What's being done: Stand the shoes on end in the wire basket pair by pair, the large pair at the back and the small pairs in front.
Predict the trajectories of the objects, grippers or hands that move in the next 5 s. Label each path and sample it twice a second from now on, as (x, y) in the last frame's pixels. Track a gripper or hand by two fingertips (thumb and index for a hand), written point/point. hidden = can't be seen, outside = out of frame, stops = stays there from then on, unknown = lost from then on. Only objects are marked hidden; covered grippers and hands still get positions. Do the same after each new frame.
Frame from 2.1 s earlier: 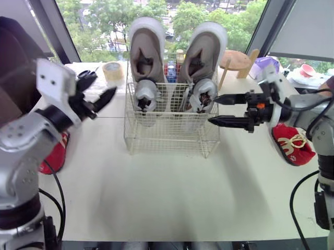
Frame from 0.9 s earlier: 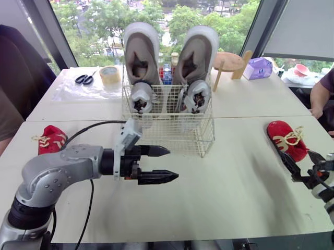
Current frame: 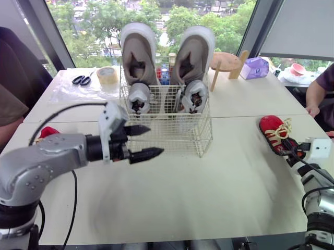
small red shoe with yellow laces: (280, 136) (292, 56) (244, 16) (189, 37) (184, 41) (142, 0) (167, 1) (173, 7) (180, 11) (210, 37) (204, 103)
left gripper: (151, 129)/(164, 150) (130, 80)/(137, 81) (126, 17)/(130, 0) (150, 29)/(152, 0) (150, 35)/(158, 23) (114, 0)/(109, 0) (145, 3)/(144, 0) (148, 13)/(150, 4) (150, 35)/(158, 25) (133, 91)/(152, 98) (135, 126)/(153, 140)
right gripper: (288, 138)/(282, 139) (304, 60)/(297, 59) (271, 3)/(262, 8) (222, 32)/(215, 44) (215, 34)/(206, 48) (269, 5)/(276, 0) (207, 0)/(224, 0) (215, 0)/(226, 0) (226, 0)/(231, 0) (248, 14)/(249, 16) (218, 79)/(214, 89)
person's hand: (306, 109)/(310, 117) (311, 108)/(316, 116) (312, 109)/(318, 119) (312, 107)/(319, 117) (313, 108)/(323, 120) outside (315, 111)/(323, 122) (314, 111)/(323, 122) (314, 110)/(321, 120) outside outside

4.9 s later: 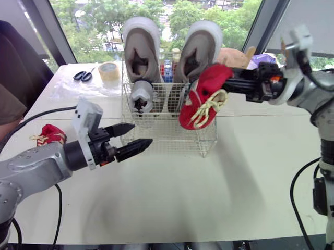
small red shoe with yellow laces: (206, 97) (197, 127) stops
small red shoe with yellow laces: (50, 151) (50, 151) (50, 151) (50, 151) (50, 151) (52, 144) (65, 110) (78, 77) (97, 62) (127, 99) (136, 103)
left gripper: (135, 126)/(153, 140) (134, 126)/(152, 141) (88, 110)/(111, 114) (48, 101)/(75, 98) (39, 119)/(63, 120) (46, 118)/(68, 119) (59, 83)/(75, 81) (71, 49)/(82, 42) (91, 35)/(98, 27) (127, 78)/(134, 74) (142, 91)/(149, 88)
right gripper: (222, 72)/(217, 82) (205, 107)/(201, 118) (216, 77)/(214, 99) (220, 60)/(222, 92) (205, 85)/(209, 119) (206, 85)/(208, 119) (204, 85)/(206, 117) (202, 85)/(205, 114) (200, 85)/(203, 113) (202, 86)/(203, 113) (203, 93)/(204, 119)

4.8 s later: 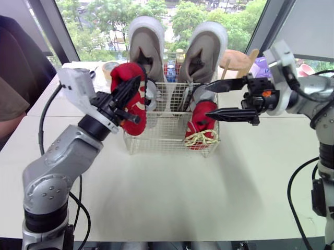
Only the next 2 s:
small red shoe with yellow laces: (198, 126) (199, 126) (199, 127) (197, 129) (195, 132)
small red shoe with yellow laces: (130, 98) (144, 109) (150, 113) (142, 124) (129, 128)
left gripper: (133, 79)/(140, 76) (153, 102)/(159, 99) (159, 103)/(165, 99) (147, 121)/(155, 118) (124, 133)/(146, 130)
right gripper: (204, 88)/(205, 114) (204, 97)/(204, 124) (213, 98)/(212, 125) (221, 103)/(219, 127) (219, 104)/(217, 128)

